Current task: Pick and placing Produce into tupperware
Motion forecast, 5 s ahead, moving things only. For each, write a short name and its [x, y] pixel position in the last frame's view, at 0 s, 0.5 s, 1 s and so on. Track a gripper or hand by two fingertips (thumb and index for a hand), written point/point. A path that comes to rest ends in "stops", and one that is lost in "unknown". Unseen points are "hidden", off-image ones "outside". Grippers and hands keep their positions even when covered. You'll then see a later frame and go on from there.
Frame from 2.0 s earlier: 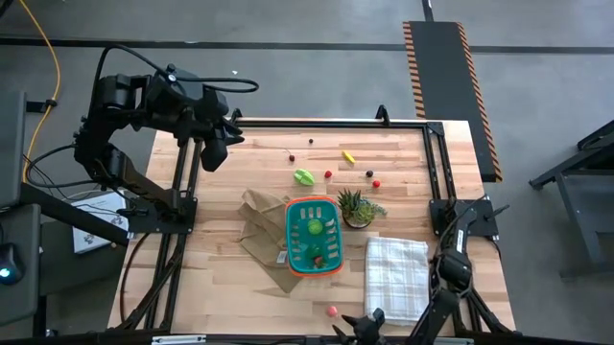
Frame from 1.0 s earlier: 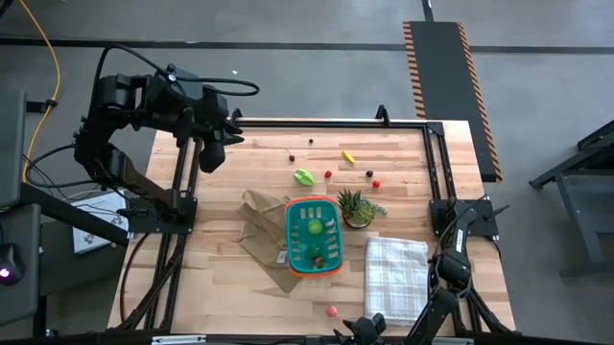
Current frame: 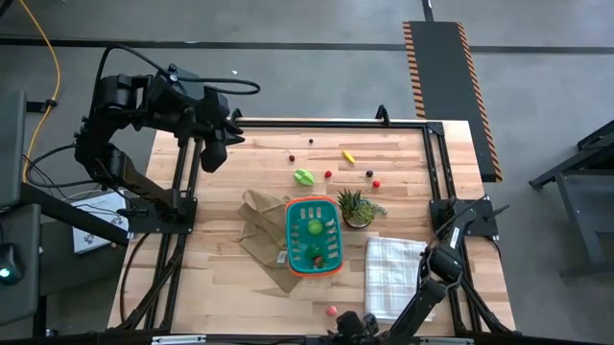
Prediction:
robot's right gripper: [328, 330]/[337, 324] [329, 325]/[339, 318] [333, 322]/[342, 314] [327, 318]/[339, 307] [326, 317]/[338, 307] [326, 315]/[337, 305] [326, 314]/[337, 304] [326, 316]/[337, 306] [327, 314]/[336, 305] [328, 313]/[335, 307] [331, 310]/[338, 304]

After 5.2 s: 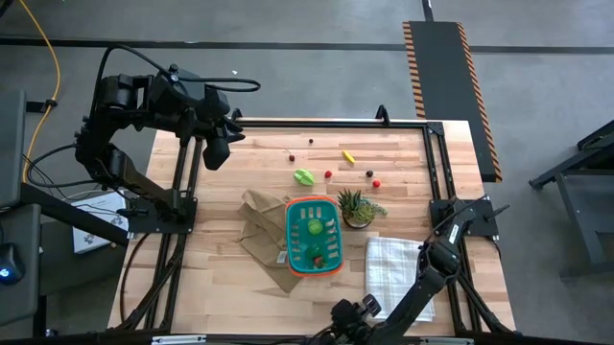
robot's right gripper: [334, 312]/[341, 306] [341, 303]/[347, 296] [338, 287]/[344, 278] [332, 256]/[338, 247] [316, 222]/[321, 213] [308, 220]/[310, 211] [313, 212]/[314, 203] [313, 224]/[313, 215] [305, 237]/[304, 228] [312, 246]/[311, 237] [310, 238]/[310, 230]

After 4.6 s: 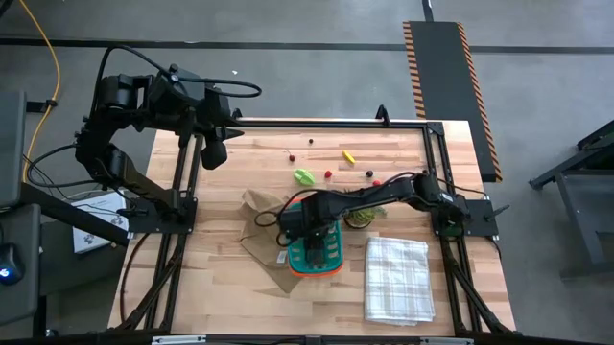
robot's left gripper: [241, 126]/[243, 133] [241, 126]/[243, 133] [241, 126]/[243, 133] [241, 126]/[243, 133] [241, 126]/[243, 133] [241, 126]/[243, 133] [241, 126]/[243, 133] [241, 126]/[243, 132] [241, 126]/[243, 132] [263, 115]/[264, 122] [284, 98]/[285, 103]
robot's right gripper: [311, 244]/[311, 236] [310, 237]/[310, 229] [311, 237]/[311, 229] [311, 239]/[311, 228] [310, 223]/[312, 211] [312, 208]/[313, 196] [336, 191]/[335, 176] [345, 201]/[345, 189] [361, 178]/[365, 173] [359, 156]/[365, 154] [368, 144]/[376, 140]

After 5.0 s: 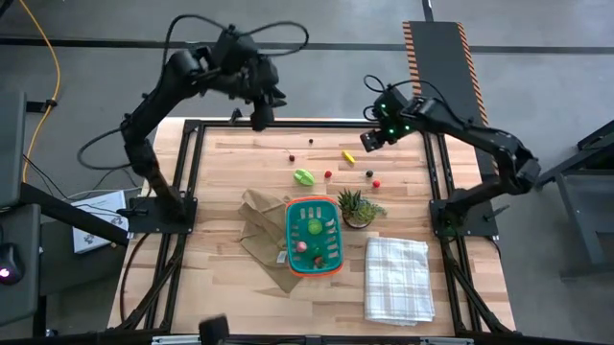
robot's left gripper: [284, 98]/[285, 103] [288, 101]/[289, 105] [291, 114]/[291, 118] [282, 114]/[283, 118] [281, 131]/[283, 134] [285, 129]/[287, 132] [289, 140]/[290, 143] [290, 149]/[289, 153] [285, 160]/[284, 164] [291, 162]/[290, 166] [300, 167]/[299, 172]
robot's right gripper: [368, 144]/[376, 140] [366, 153]/[374, 149] [371, 160]/[378, 156] [370, 161]/[377, 157] [369, 161]/[376, 157] [365, 159]/[372, 155] [359, 157]/[366, 153] [357, 155]/[363, 150] [359, 156]/[365, 151] [361, 158]/[367, 153] [364, 157]/[370, 151]

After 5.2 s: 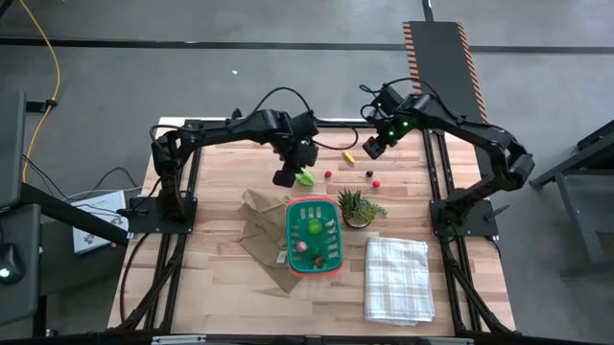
robot's left gripper: [304, 168]/[302, 172] [309, 163]/[305, 172] [307, 158]/[302, 172] [300, 169]/[295, 181] [304, 166]/[299, 180] stops
robot's right gripper: [367, 152]/[373, 147] [374, 144]/[380, 139] [374, 143]/[380, 138] [375, 140]/[381, 135] stops

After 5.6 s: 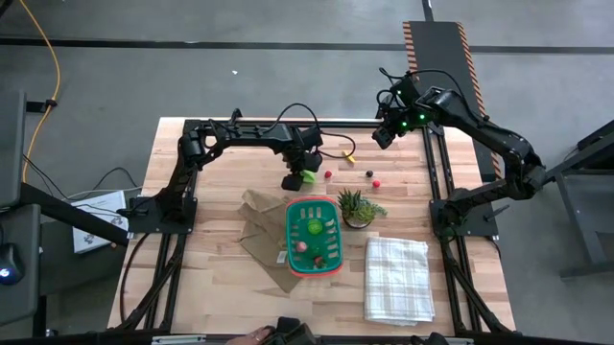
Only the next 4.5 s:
light green toy lettuce: [306, 176] [308, 172] [315, 160] [325, 154] [336, 157] [329, 190] [325, 217] [325, 221] [322, 242] [324, 249]
human hand: [272, 340]/[271, 330] [275, 338]/[273, 327] [279, 335]/[279, 323] [282, 334]/[283, 321] outside outside outside outside outside outside
robot's left gripper: [305, 171]/[302, 182] [302, 169]/[299, 180] [316, 154]/[313, 166] [326, 143]/[324, 157] [337, 153]/[333, 168] [319, 191]/[315, 206] [316, 211]/[315, 227] [312, 214]/[321, 227] [311, 232]/[325, 240] [309, 237]/[323, 243]
robot's right gripper: [372, 138]/[378, 133] [372, 138]/[378, 132] [370, 126]/[375, 120] [392, 93]/[398, 87] [401, 96]/[408, 90] [402, 100]/[407, 95] [406, 119]/[412, 115] [405, 122]/[410, 115] [400, 130]/[403, 122] [398, 134]/[400, 126]

